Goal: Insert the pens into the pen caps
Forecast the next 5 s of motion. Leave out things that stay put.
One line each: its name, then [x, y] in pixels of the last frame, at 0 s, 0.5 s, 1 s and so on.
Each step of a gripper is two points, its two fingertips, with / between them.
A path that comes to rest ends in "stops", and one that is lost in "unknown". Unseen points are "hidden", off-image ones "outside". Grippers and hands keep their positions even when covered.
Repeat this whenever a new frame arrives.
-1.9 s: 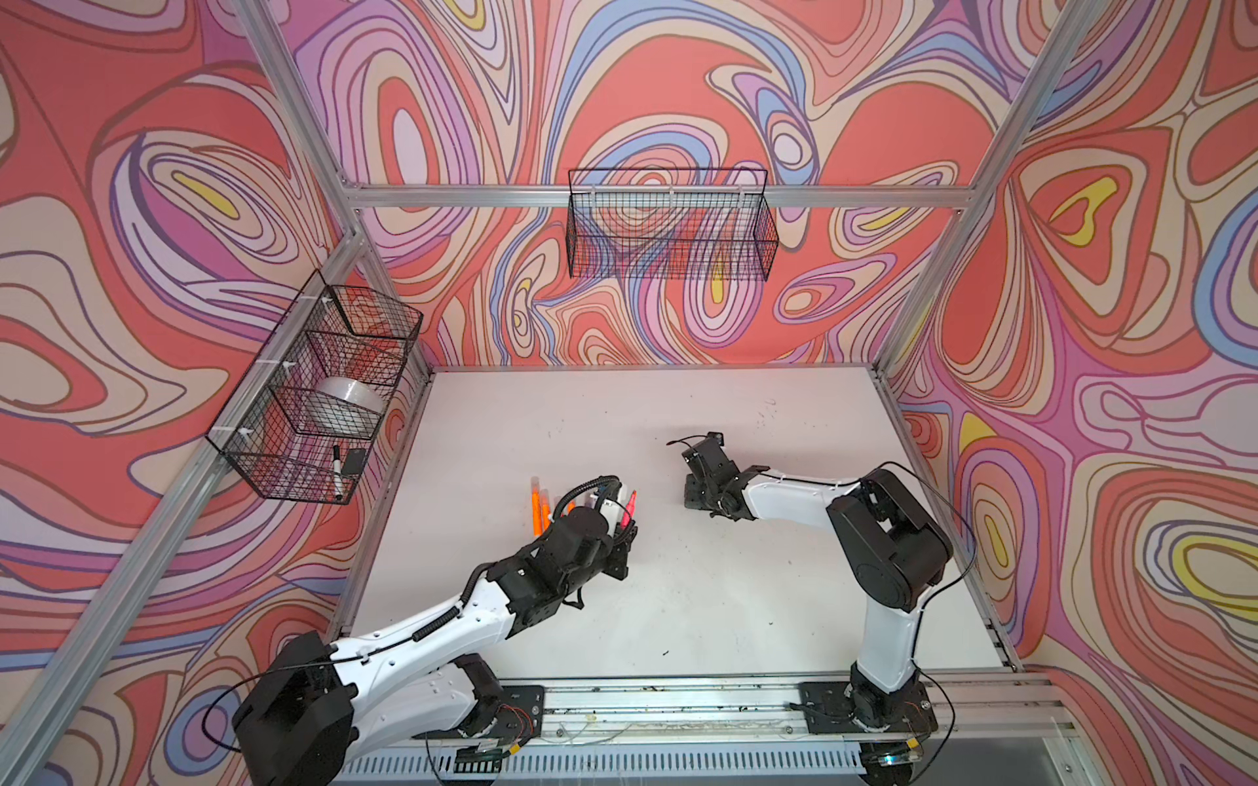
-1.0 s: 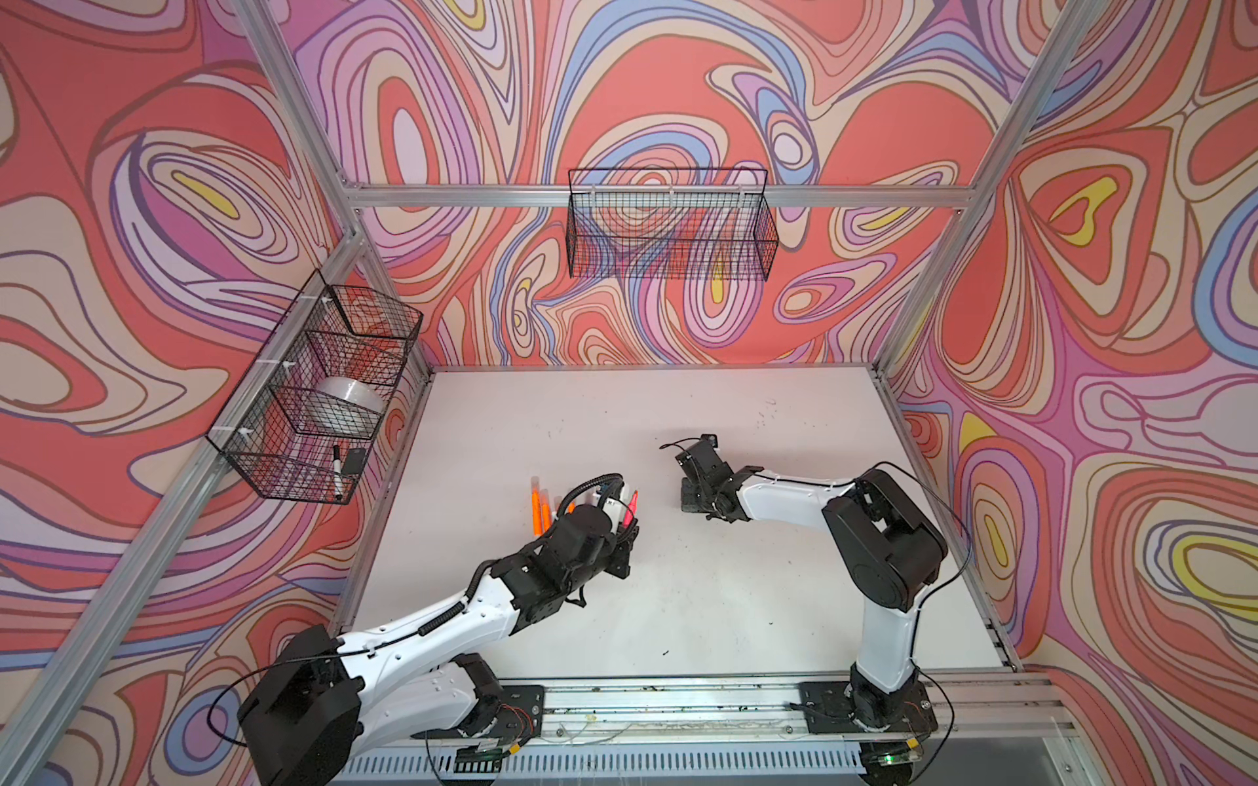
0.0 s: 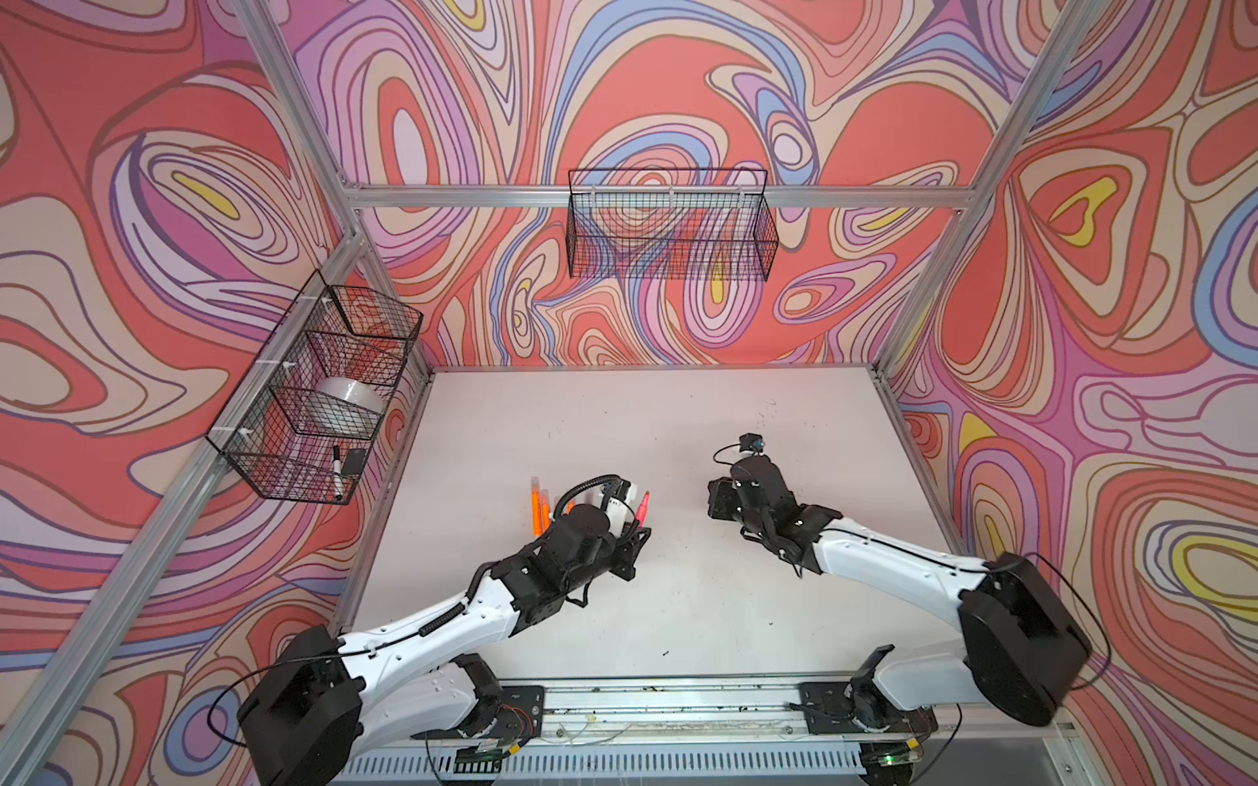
pink pen: [641, 513] [653, 524] [662, 532] [662, 531] [662, 531] [660, 531] [652, 539] [644, 545] [644, 548] [646, 537] [658, 541]
translucent pen cap: hidden hidden [667, 491] [670, 491] [672, 491] [670, 497] [662, 510] [656, 514] [655, 516] [655, 507] [669, 516]
robot's left gripper: [643, 529]/[649, 531] [665, 545]/[669, 548] [670, 544]/[674, 547] [669, 542]/[673, 545] [668, 542]/[672, 545] [666, 540]/[671, 543] [658, 550]/[663, 553] [655, 554]/[659, 557] [660, 551]/[663, 554] [659, 544]/[662, 547] [671, 552]/[675, 556]
robot's right gripper: [710, 484]/[715, 485] [700, 473]/[702, 473] [665, 485]/[667, 484] [675, 483]/[677, 482] [673, 485]/[674, 485] [669, 492]/[671, 492] [661, 506]/[662, 505] [654, 511]/[656, 511] [646, 518]/[651, 514] [668, 516]/[678, 508] [658, 494]/[673, 488]

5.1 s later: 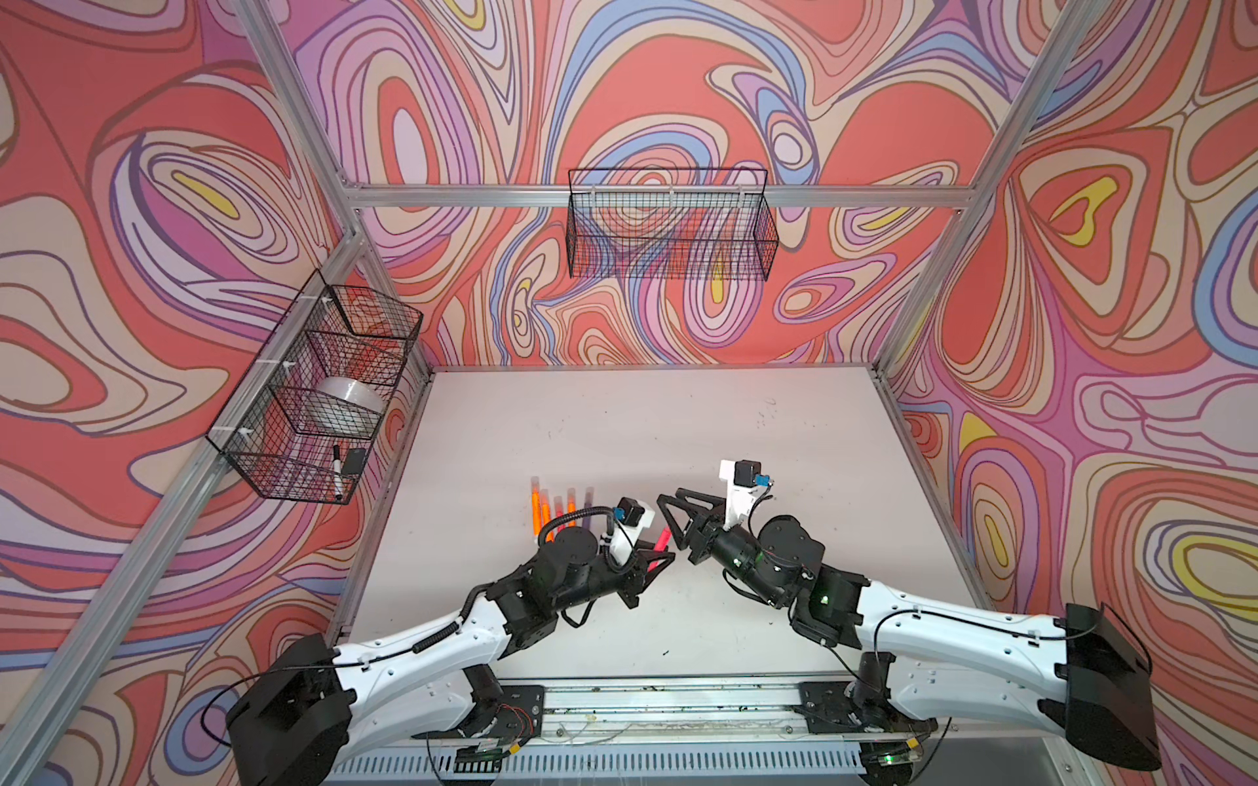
pink pen: [660, 542] [658, 544] [658, 544] [655, 546] [670, 550] [660, 542] [652, 542] [643, 556] [610, 507] [607, 510] hidden
translucent pen cap: [672, 519] hidden hidden hidden hidden hidden hidden [658, 538] [619, 483] [614, 489] hidden
robot's left gripper: [669, 552]/[673, 556] [668, 553]/[672, 557] [668, 553]/[672, 557] [664, 553]/[668, 557] [684, 556]/[688, 559] [664, 545]/[668, 550] [654, 542]/[659, 547] [653, 554]/[656, 559] [619, 504]/[623, 507] [598, 531]/[603, 532] [617, 513]/[623, 513]
robot's right gripper: [660, 497]/[676, 492] [659, 498]/[672, 495] [656, 501]/[661, 500] [651, 502]/[654, 501] [669, 497]/[672, 495] [663, 503]/[666, 503] [657, 505]/[661, 505] [654, 515]/[657, 513] [634, 546]/[654, 535] [682, 529]/[721, 523] [714, 525]/[756, 526]

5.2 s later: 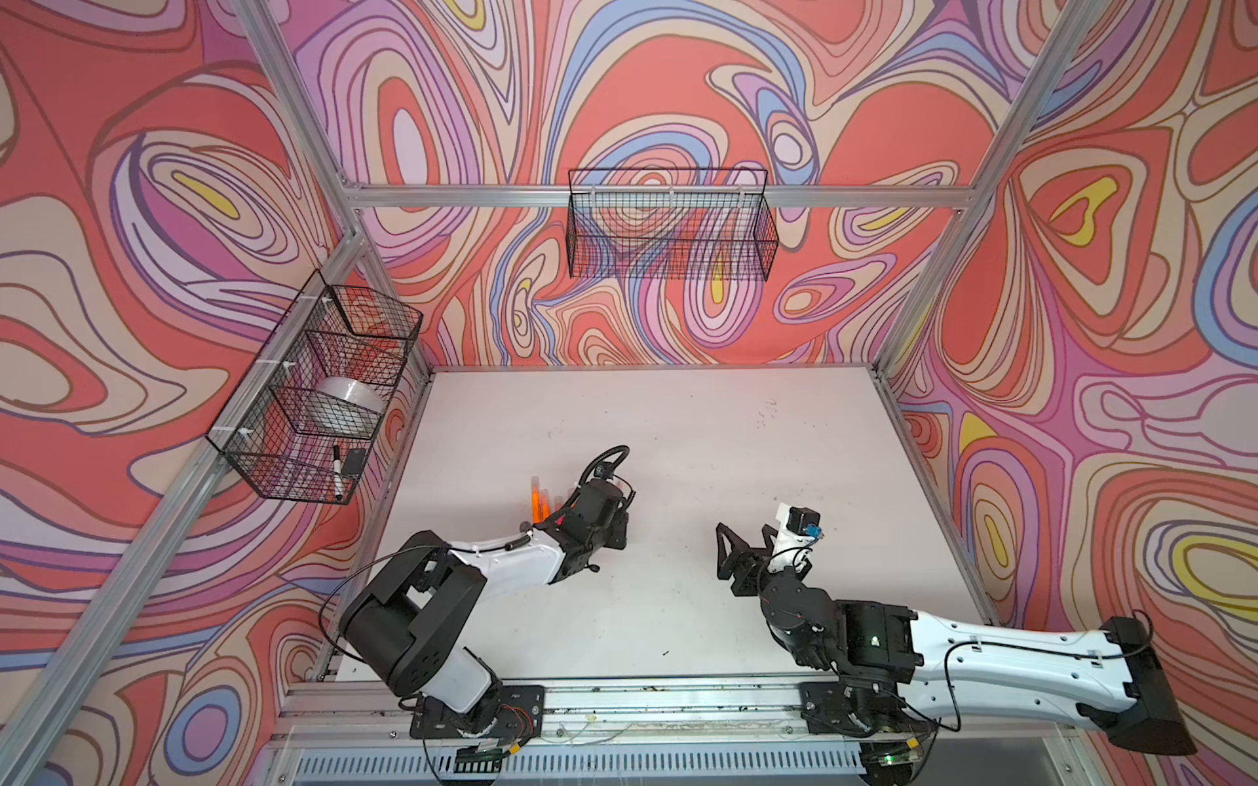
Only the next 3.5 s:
robot's left gripper: [613, 514]/[618, 515] [604, 515]/[609, 517] [596, 516]/[602, 517] [595, 513]/[606, 514] [593, 495]/[606, 497] [519, 444]/[573, 440] [461, 493]/[508, 486] [467, 484]/[516, 478]
robot's right gripper: [720, 525]/[762, 527] [726, 526]/[768, 529] [726, 525]/[768, 529] [726, 526]/[769, 529] [727, 518]/[776, 524] [695, 447]/[749, 444] [793, 439]/[843, 447] [812, 453]/[859, 462]

